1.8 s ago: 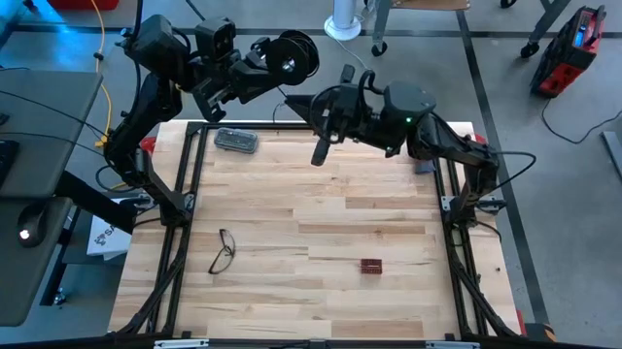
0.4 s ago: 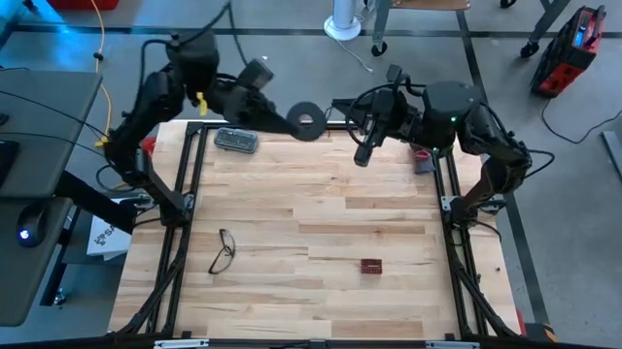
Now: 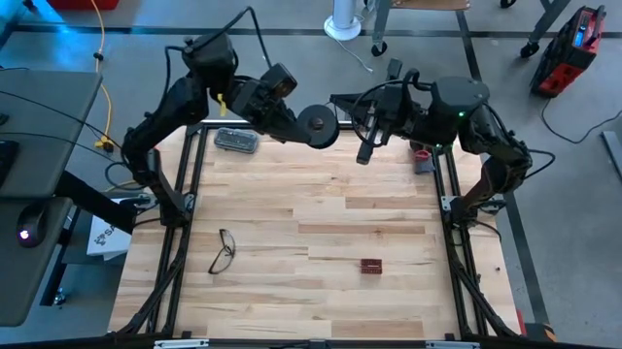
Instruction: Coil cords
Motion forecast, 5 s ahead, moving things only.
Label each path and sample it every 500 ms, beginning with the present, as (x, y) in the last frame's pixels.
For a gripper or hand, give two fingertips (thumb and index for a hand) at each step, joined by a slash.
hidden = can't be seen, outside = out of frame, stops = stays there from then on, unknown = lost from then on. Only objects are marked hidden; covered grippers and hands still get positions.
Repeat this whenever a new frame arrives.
black spool of wire: (318, 126) (329, 126) (322, 96) (315, 88) (301, 73) (302, 63) (303, 60) (304, 61) (305, 61) (306, 59) (312, 60)
robot's left gripper: (309, 143)/(309, 143) (320, 143)/(320, 142) (314, 114)/(314, 114) (306, 109)/(306, 109) (294, 90)/(294, 90) (297, 82)/(297, 81) (298, 78)/(298, 78) (300, 79)/(300, 79) (300, 79)/(300, 79) (301, 77)/(300, 77) (312, 87)/(311, 87)
robot's right gripper: (333, 98)/(333, 98) (326, 100)/(329, 93) (318, 96)/(326, 79) (326, 87)/(336, 69) (335, 90)/(343, 73) (349, 79)/(359, 64) (356, 79)/(366, 63) (355, 73)/(364, 56) (357, 60)/(363, 51) (359, 57)/(360, 55) (357, 57)/(357, 57)

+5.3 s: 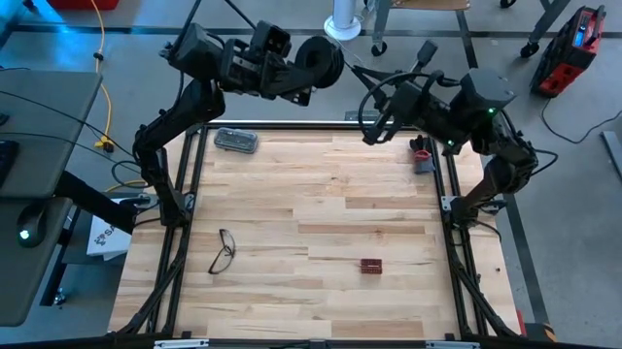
black spool of wire: (320, 62) (332, 75) (334, 76) (330, 70) (320, 55) (307, 61) (289, 82) (274, 95) (268, 101) (260, 128) (279, 173)
robot's left gripper: (317, 79)/(317, 79) (322, 85)/(322, 85) (329, 83)/(328, 83) (328, 79)/(328, 79) (316, 69)/(316, 69) (299, 65)/(299, 65) (283, 96)/(283, 96) (272, 110)/(272, 110) (268, 116)/(268, 116) (253, 138)/(253, 139) (275, 203)/(275, 203)
robot's right gripper: (355, 68)/(355, 68) (355, 64)/(355, 64) (336, 76)/(336, 76) (316, 89)/(316, 89) (309, 116)/(309, 116) (311, 118)/(311, 118) (318, 116)/(318, 116) (319, 113)/(319, 113) (323, 114)/(323, 114) (343, 133)/(345, 128) (371, 179)/(376, 171)

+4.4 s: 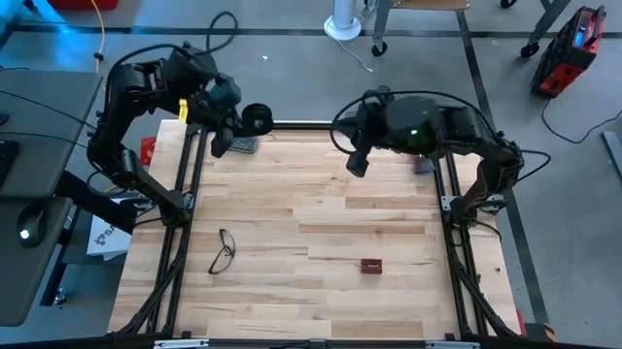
black spool of wire: (257, 119) (275, 164) (294, 208) (303, 226) (300, 226) stops
robot's left gripper: (254, 133)/(254, 133) (271, 191)/(271, 191) (296, 231)/(296, 231) (304, 237)/(304, 237) (295, 236)/(299, 237) (284, 243)/(288, 244) (264, 203)/(268, 206) (263, 205)/(263, 205) (262, 199)/(262, 199) (256, 208)/(256, 208) (252, 208)/(252, 208)
robot's right gripper: (335, 124)/(336, 122) (367, 171)/(372, 162) (371, 209)/(376, 204) (370, 221)/(374, 215) (372, 223)/(376, 217) (376, 220)/(380, 213) (391, 184)/(395, 180) (373, 196)/(373, 196) (374, 205)/(374, 205) (381, 202)/(381, 202) (382, 209)/(383, 209)

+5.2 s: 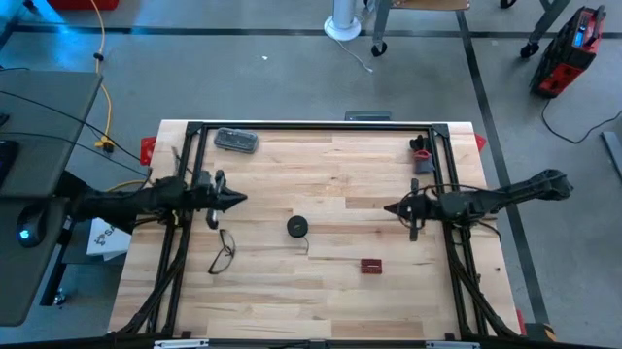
robot's right gripper: (383, 208)/(383, 208) (392, 195)/(392, 195) stops

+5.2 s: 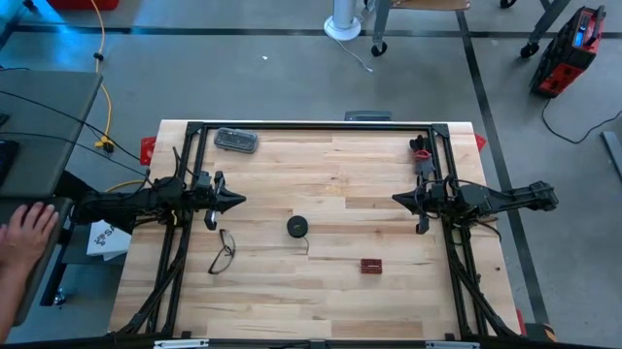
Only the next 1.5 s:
human hand: (4, 226)/(23, 207) (3, 238)/(22, 206) stops

